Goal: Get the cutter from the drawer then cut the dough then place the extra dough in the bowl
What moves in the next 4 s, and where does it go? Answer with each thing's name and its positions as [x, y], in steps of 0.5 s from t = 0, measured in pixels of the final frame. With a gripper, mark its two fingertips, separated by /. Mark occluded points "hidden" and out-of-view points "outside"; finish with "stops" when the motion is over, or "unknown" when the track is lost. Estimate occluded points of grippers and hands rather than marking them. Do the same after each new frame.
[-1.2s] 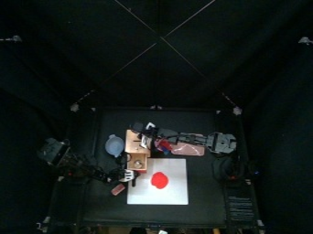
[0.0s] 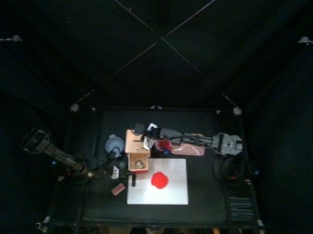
round metal cutter: [139, 164] [139, 164] [139, 164] [139, 164] [139, 164] [143, 164] [150, 163] [156, 163] [170, 171]
left gripper: [134, 170]/[134, 176] [130, 169]/[129, 177] [128, 168]/[127, 176] [127, 168]/[126, 176] stops
right gripper: [137, 148]/[137, 150] [136, 158]/[136, 160] [136, 162]/[136, 166] [137, 163]/[137, 167] [138, 164]/[138, 167] [143, 163]/[143, 166] [150, 162]/[150, 164] [158, 161]/[158, 163] [170, 168]/[171, 170]

